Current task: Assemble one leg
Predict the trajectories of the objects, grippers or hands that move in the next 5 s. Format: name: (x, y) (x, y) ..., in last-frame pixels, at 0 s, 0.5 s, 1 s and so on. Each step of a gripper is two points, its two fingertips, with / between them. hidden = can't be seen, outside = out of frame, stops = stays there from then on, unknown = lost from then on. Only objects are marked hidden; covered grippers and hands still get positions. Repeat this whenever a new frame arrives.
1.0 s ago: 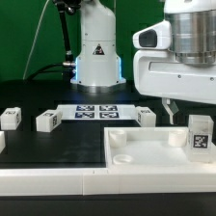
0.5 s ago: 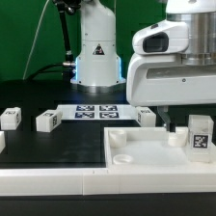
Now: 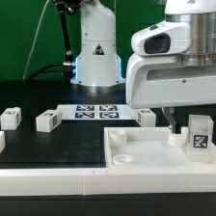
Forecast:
gripper: (179, 132)/outside (188, 131)/(209, 131) (190, 130)/(207, 134) (195, 128)/(203, 134) (199, 127)/(199, 134) (193, 124)/(208, 139) (188, 125)/outside (181, 127)/outside (174, 131)/outside (186, 130)/(206, 130) (189, 129)/(208, 132)

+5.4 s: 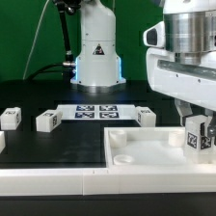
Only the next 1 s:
gripper: (191, 128)/(206, 133) (198, 127)/(202, 133) (199, 126)/(199, 133)

